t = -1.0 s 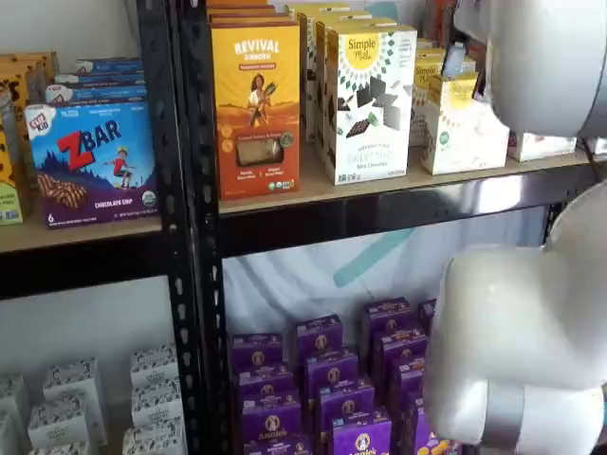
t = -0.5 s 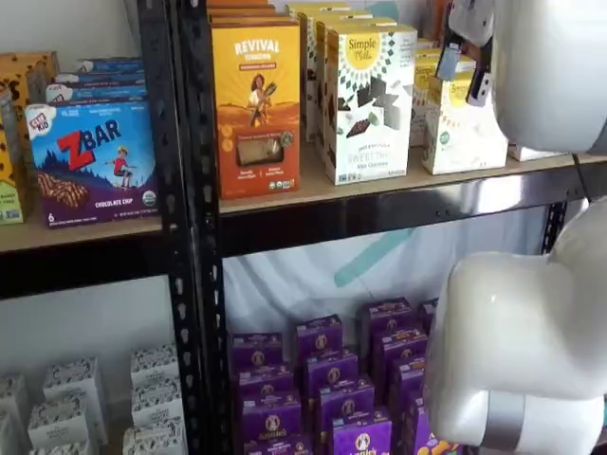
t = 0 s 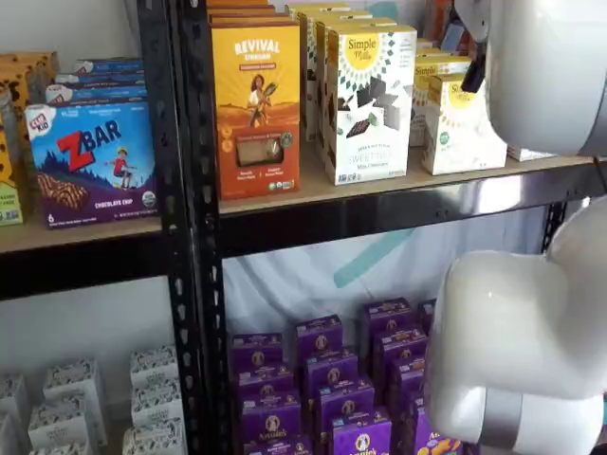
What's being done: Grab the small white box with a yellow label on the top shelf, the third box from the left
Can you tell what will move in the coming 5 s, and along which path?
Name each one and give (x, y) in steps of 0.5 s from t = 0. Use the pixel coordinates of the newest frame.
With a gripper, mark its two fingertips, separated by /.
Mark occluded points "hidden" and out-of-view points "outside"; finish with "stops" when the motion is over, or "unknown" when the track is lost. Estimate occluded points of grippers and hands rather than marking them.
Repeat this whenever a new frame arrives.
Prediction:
small white and yellow box: (467, 123) (467, 123) (467, 123) (467, 123) (467, 123) (468, 123) (469, 122) (470, 121) (471, 123) (473, 134) (475, 146)
robot gripper: (449, 50)/(469, 91) (452, 66)/(476, 101) (456, 80)/(480, 113) (458, 88)/(481, 120) (460, 95)/(479, 121) (465, 102)/(477, 121) (465, 102)/(477, 120) (466, 101)/(476, 119) (467, 103)/(477, 120) (471, 113)/(480, 131) (474, 124)/(483, 142)

